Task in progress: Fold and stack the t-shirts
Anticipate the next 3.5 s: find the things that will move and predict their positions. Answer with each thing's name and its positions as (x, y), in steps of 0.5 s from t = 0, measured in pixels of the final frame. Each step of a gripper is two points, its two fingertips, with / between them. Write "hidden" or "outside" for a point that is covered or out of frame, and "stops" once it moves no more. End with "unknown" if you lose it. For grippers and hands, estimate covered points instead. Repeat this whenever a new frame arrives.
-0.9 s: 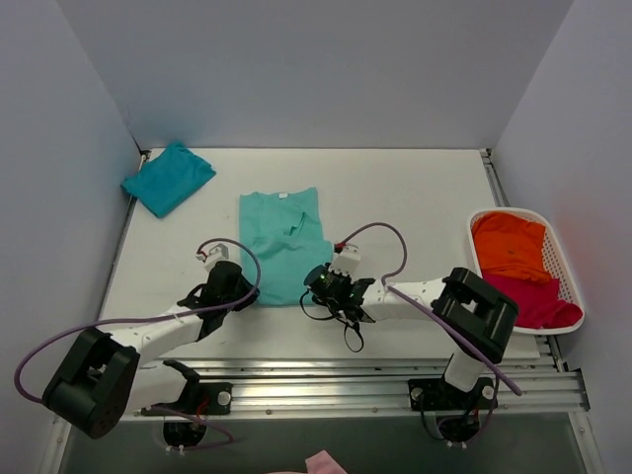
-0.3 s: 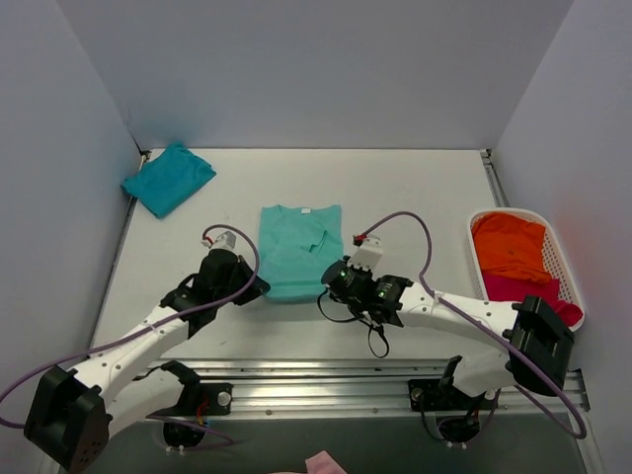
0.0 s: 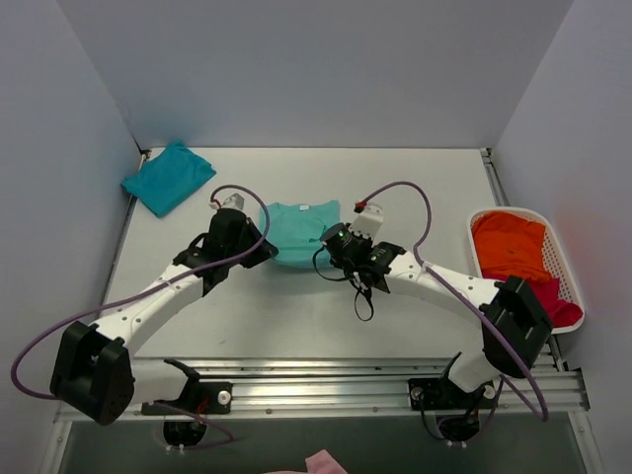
light turquoise t-shirt: (300, 235) (297, 224) (292, 198) (293, 191) (293, 191) (303, 187) (273, 163) (228, 145)
left gripper: (278, 250)/(275, 255) (270, 237)/(267, 242) (270, 168)/(254, 183) (263, 144)/(245, 160) (256, 185)/(244, 205) (271, 189)/(265, 199) (252, 150)/(249, 155) (212, 123)/(209, 128)
right gripper: (327, 249)/(331, 254) (319, 235)/(323, 240) (315, 178)/(335, 189) (316, 167)/(341, 179) (325, 189)/(348, 200) (343, 181)/(366, 196) (360, 171)/(383, 189) (366, 170)/(389, 189)

